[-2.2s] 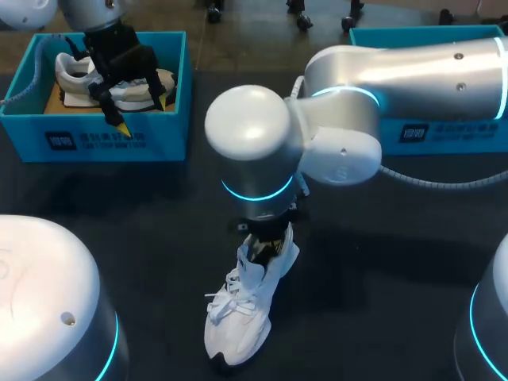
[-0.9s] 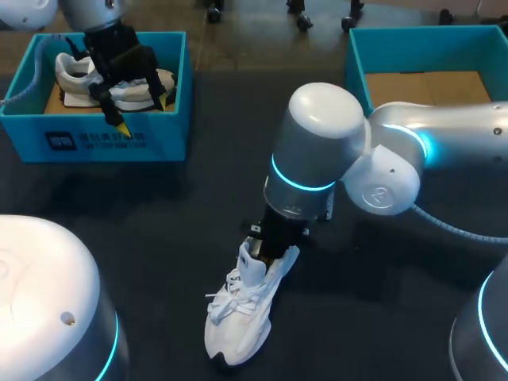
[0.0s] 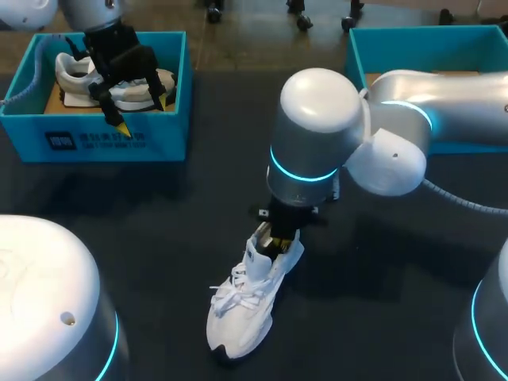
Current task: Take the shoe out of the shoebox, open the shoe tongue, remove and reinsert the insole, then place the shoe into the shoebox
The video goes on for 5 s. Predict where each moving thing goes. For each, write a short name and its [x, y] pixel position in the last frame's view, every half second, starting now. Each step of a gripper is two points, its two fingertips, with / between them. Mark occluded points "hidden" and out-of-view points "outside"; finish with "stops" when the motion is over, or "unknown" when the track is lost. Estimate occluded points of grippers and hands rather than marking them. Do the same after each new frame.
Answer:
white sneaker: [253, 287] [252, 288] [252, 288] [252, 288] [252, 288] [252, 288] [252, 288] [254, 283] [256, 272] [254, 265] [252, 259]
robot's right gripper: [280, 242]/[280, 242] [267, 257]/[267, 257] [265, 256]/[265, 256] [278, 237]/[278, 237] [280, 233]/[292, 236] [277, 240]/[294, 244] [284, 249]/[287, 249] [285, 245]/[287, 245] [282, 225]/[283, 226] [268, 218]/[270, 218] [263, 214]/[265, 214]

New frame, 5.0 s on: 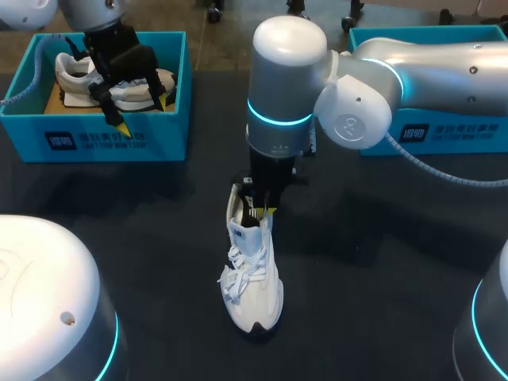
robot's right gripper: [263, 214]/[265, 214] [260, 210]/[274, 211] [258, 204]/[258, 204] [248, 209]/[248, 209] [243, 204]/[243, 204] [251, 199]/[251, 199] [256, 204]/[256, 204] [256, 212]/[256, 212] [249, 230]/[249, 230] [252, 229]/[252, 229] [256, 226]/[256, 226]

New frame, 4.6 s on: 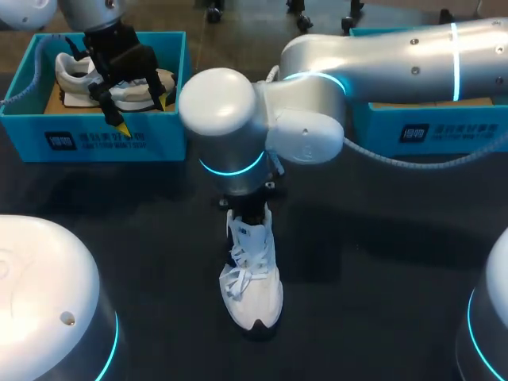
robot's right gripper: [254, 221]/[254, 221] [253, 228]/[253, 228] [247, 251]/[247, 251] [256, 235]/[256, 235] [253, 226]/[253, 226] [259, 225]/[259, 225] [265, 225]/[265, 225] [258, 230]/[258, 230] [252, 238]/[252, 238] [254, 229]/[254, 229] [254, 217]/[254, 217]

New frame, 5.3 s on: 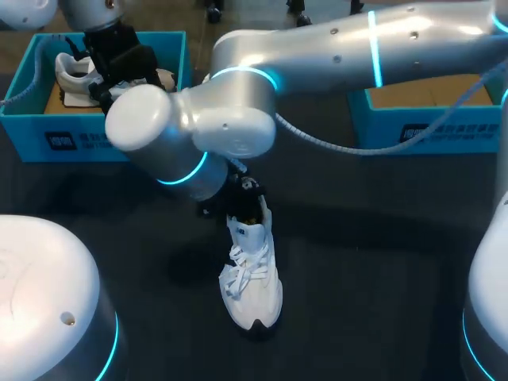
robot's right gripper: [252, 221]/[252, 221] [252, 228]/[252, 228] [253, 242]/[253, 242] [254, 235]/[254, 235] [252, 220]/[252, 220] [253, 208]/[253, 208] [253, 201]/[253, 201] [257, 209]/[257, 209] [261, 211]/[261, 211] [265, 217]/[265, 217] [259, 228]/[259, 228]

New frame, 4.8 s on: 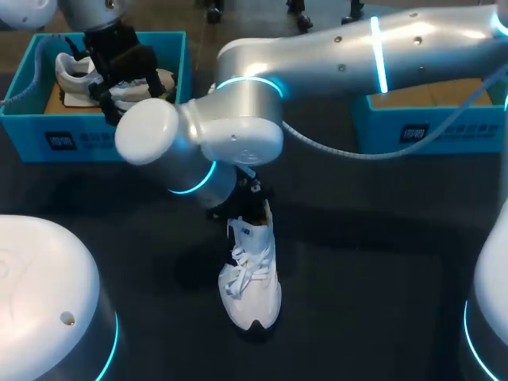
robot's right gripper: [262, 223]/[262, 223] [256, 234]/[256, 234] [259, 223]/[259, 223] [258, 210]/[258, 210] [258, 221]/[258, 221] [252, 221]/[252, 221] [257, 216]/[257, 216] [254, 239]/[254, 239] [258, 219]/[258, 219] [247, 224]/[263, 223] [231, 229]/[268, 227]

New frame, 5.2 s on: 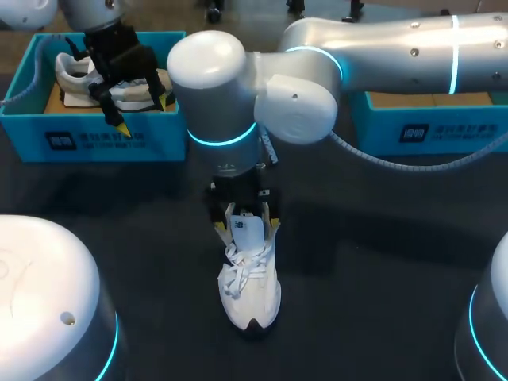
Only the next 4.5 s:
robot's right gripper: [227, 228]/[270, 225] [228, 232]/[271, 229] [222, 247]/[267, 241] [206, 275]/[254, 264] [209, 271]/[240, 262] [234, 249]/[245, 246] [246, 239]/[257, 237] [247, 233]/[259, 231] [251, 222]/[262, 220] [225, 203]/[252, 188]

